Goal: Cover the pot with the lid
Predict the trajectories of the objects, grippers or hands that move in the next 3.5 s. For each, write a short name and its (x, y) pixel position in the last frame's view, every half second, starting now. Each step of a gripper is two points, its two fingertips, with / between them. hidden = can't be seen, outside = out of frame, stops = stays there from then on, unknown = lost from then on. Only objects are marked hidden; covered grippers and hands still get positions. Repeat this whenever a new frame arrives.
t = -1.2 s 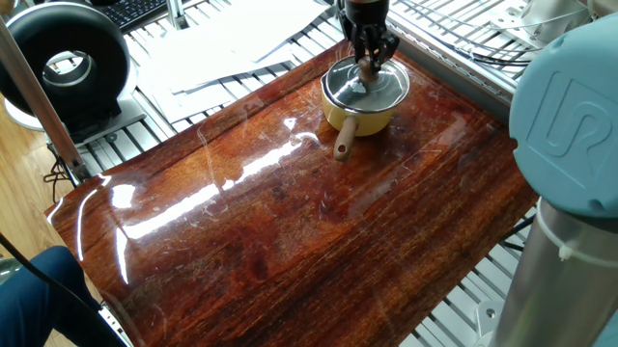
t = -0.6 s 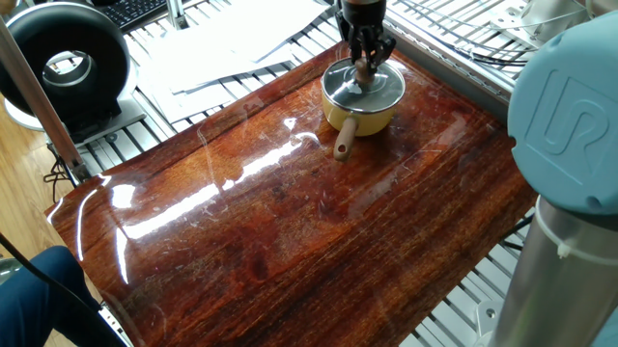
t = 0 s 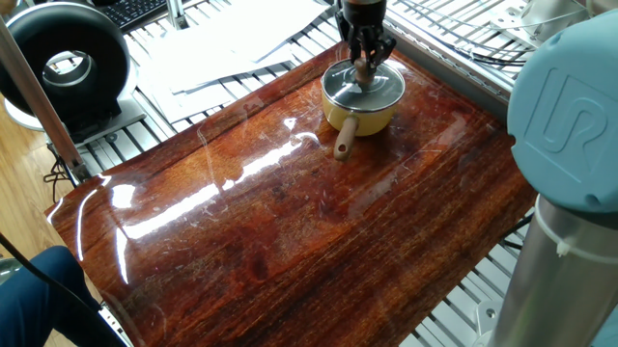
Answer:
gripper: (362, 67)/(362, 66) (362, 65)/(362, 65) (362, 67)/(358, 64) (366, 72)/(349, 61) (368, 76)/(348, 63) (359, 85)/(346, 75) (334, 86)/(334, 86) (344, 85)/(345, 84)

